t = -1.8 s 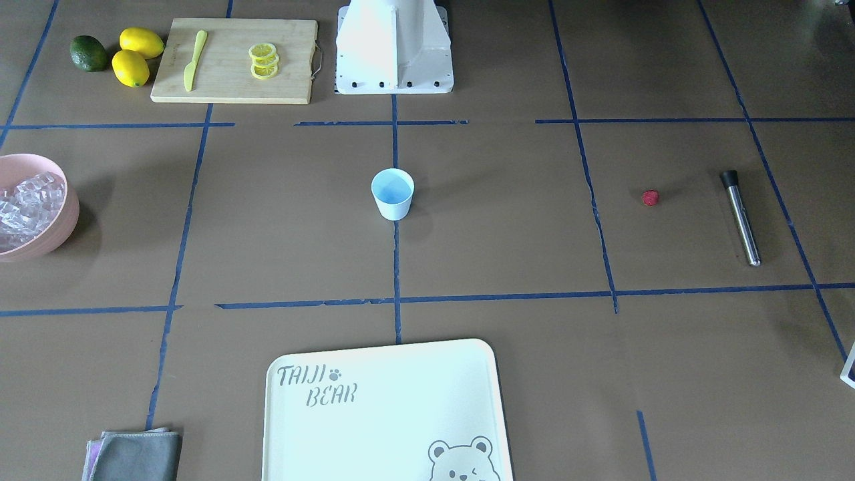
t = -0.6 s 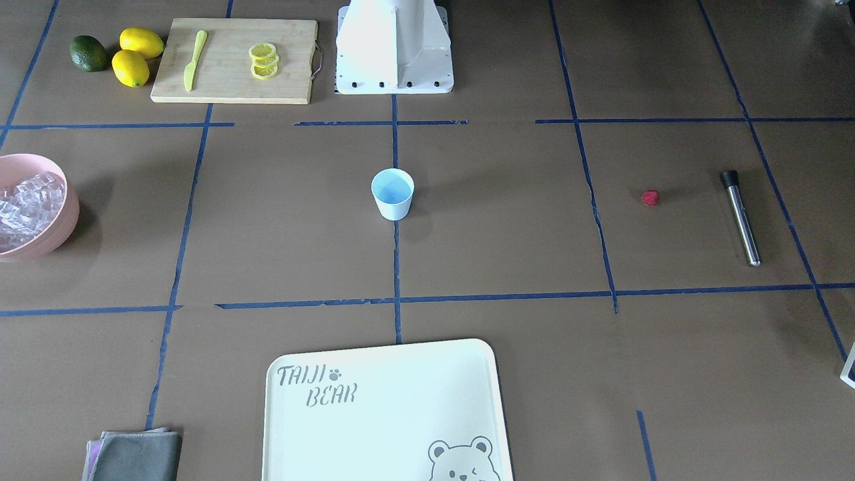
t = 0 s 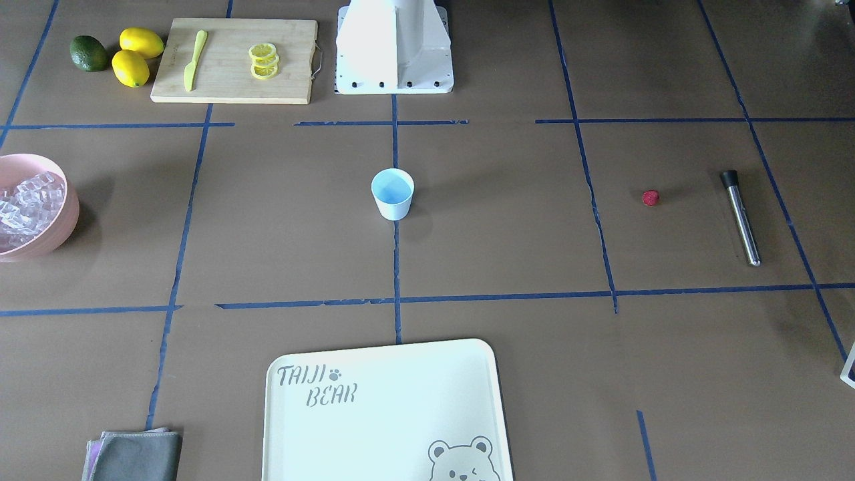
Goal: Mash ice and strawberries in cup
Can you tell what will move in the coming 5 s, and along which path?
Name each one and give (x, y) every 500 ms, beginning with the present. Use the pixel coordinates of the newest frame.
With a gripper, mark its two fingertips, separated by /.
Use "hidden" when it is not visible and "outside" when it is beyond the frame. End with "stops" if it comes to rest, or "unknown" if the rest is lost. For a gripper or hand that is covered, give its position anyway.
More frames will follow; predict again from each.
clear ice cube: (43, 203) (43, 203) (43, 203) (43, 203) (43, 203) (43, 203) (43, 203) (46, 200) (56, 191) (66, 182) (131, 176)
robot's right gripper: outside outside (4, 178)/outside (44, 190)/(2, 178) (52, 194)/(12, 181) (51, 198)/(13, 185) (48, 201)/(14, 188) (45, 201)/(21, 191) (44, 198)/(30, 193) (56, 182)/(41, 179) (162, 170)/(148, 169)

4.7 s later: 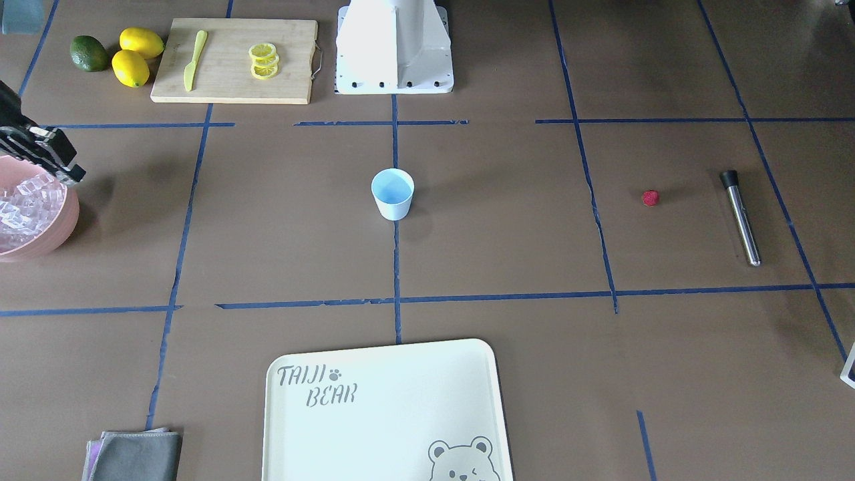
clear ice cube: (71, 178) (180, 175) (290, 172) (377, 173) (384, 185) (391, 198) stops
robot's right gripper: (88, 177)/(73, 175) (233, 162)/(219, 161) (362, 169)/(347, 166) (392, 173)/(378, 170) (403, 176)/(381, 171) (400, 177)/(357, 167) (263, 176)/(218, 169) (93, 165)/(40, 167) (34, 171)/outside (30, 187)/outside (32, 202)/outside

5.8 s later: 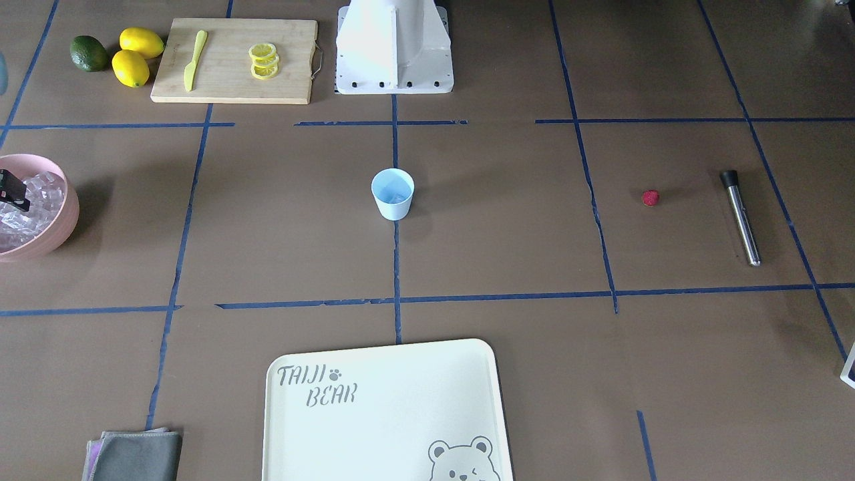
clear ice cube: (16, 207) (15, 205) (20, 202) (115, 184) (210, 166) (278, 165) (325, 177) (372, 190) (395, 198) stops
robot's right gripper: (29, 205)/outside (21, 207)/(6, 209) (26, 199)/(14, 200) (55, 175)/(43, 177) (189, 166)/(178, 166) (345, 153)/(334, 152) (403, 168)/(392, 167) (405, 173)/(393, 171) (415, 172)/(375, 166) (349, 182)/(306, 174) (212, 173)/(165, 173)

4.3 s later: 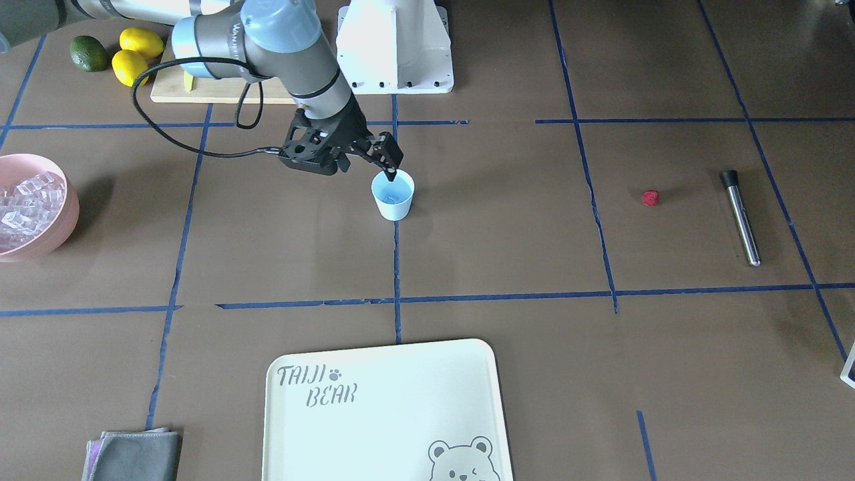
clear ice cube: (24, 210) (24, 210) (24, 210) (24, 210) (24, 210) (24, 210) (24, 210) (24, 210) (24, 208) (24, 206) (63, 200)
robot's right gripper: (392, 179)/(349, 170) (264, 178)/(219, 174) (135, 168)/(83, 175) (31, 175)/outside (18, 189)/outside (22, 201)/outside (27, 204)/outside (36, 203)/outside (42, 205)/outside (33, 212)/(17, 215) (56, 193)/(42, 197)

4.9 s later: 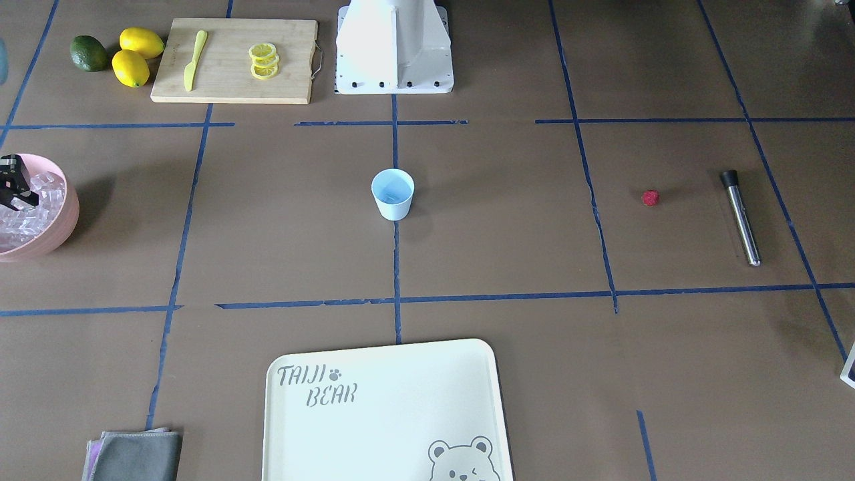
clear ice cube: (24, 204) (166, 187) (307, 170) (380, 167) (385, 179) (390, 190) (393, 196) stops
robot's left gripper: outside outside outside outside outside outside/(854, 94) outside/(811, 110) (764, 155)/(719, 148) (709, 179)/(666, 175) (680, 195)/(639, 193) (675, 198)/(634, 198)
robot's right gripper: (39, 201)/(25, 204) (191, 178)/(177, 181) (353, 159)/(341, 160) (398, 168)/(385, 168) (397, 175)/(384, 174) (407, 175)/(374, 174) (367, 179)/(320, 178) (248, 185)/(199, 188) (188, 178)/(137, 182) (158, 173)/(106, 179) (156, 173)/(104, 179)

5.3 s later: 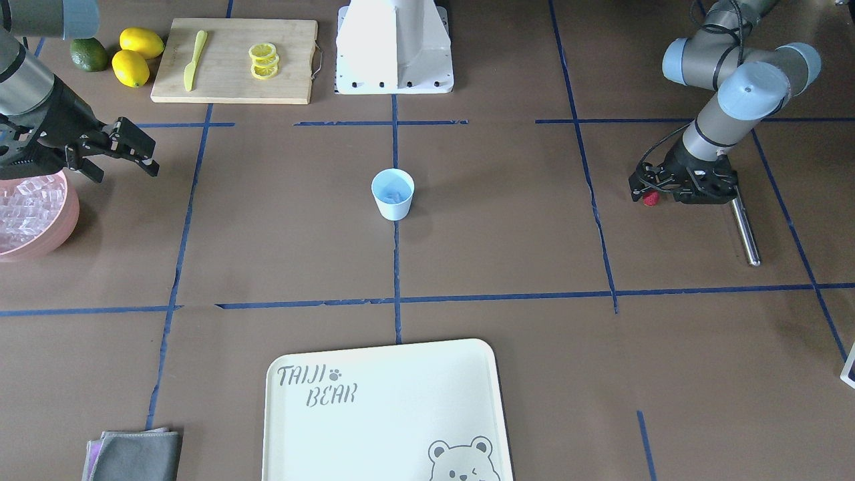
red strawberry: (649, 198) (649, 198) (596, 190) (508, 178) (420, 165) (403, 172) (401, 183) (399, 194) stops
robot's left gripper: (672, 199)/(633, 199) (661, 199)/(633, 199) (624, 205)/(610, 205) (513, 192)/(499, 192) (417, 164)/(402, 163) (398, 173)/(383, 172) (406, 176)/(381, 175) (490, 179)/(446, 173) (686, 207)/(642, 194) (803, 235)/(758, 224) (805, 246)/(762, 241)
robot's right gripper: (156, 173)/(105, 178) (158, 172)/(107, 178) (159, 172)/(108, 178) (158, 171)/(106, 177) (157, 171)/(105, 177) (158, 172)/(107, 178) (158, 172)/(106, 178) (150, 172)/(99, 178) (117, 175)/(65, 177) (88, 176)/(36, 175) (78, 175)/(26, 174)

